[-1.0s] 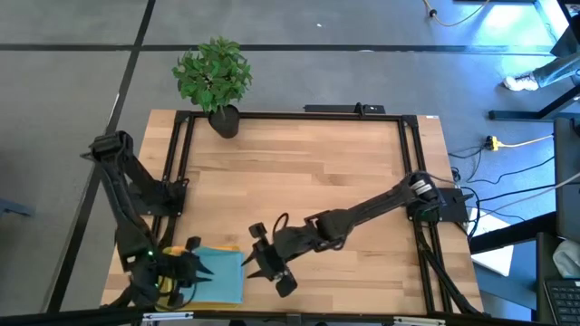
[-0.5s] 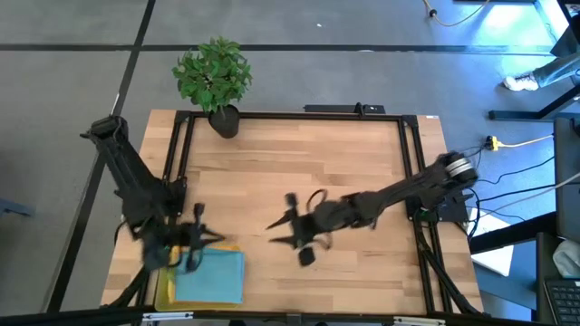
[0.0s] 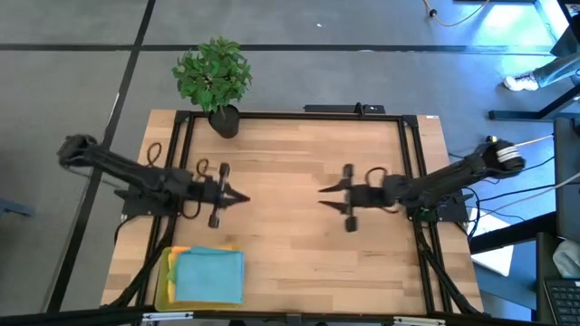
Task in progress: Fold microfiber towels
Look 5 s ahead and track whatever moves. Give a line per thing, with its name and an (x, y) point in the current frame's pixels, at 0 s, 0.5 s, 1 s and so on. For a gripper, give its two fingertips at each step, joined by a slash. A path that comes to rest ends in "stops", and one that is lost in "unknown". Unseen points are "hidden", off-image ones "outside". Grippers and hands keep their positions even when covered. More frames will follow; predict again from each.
robot's left gripper: (250, 201)/(250, 201) (235, 181)/(235, 181) (222, 181)/(222, 181) (229, 179)/(229, 179) (231, 187)/(231, 187) stops
robot's right gripper: (316, 202)/(316, 192) (347, 169)/(347, 169) (364, 178)/(364, 177) (367, 181)/(367, 181) (365, 189)/(365, 189) (365, 189)/(365, 188) (370, 192)/(370, 191) (364, 191)/(364, 190) stops

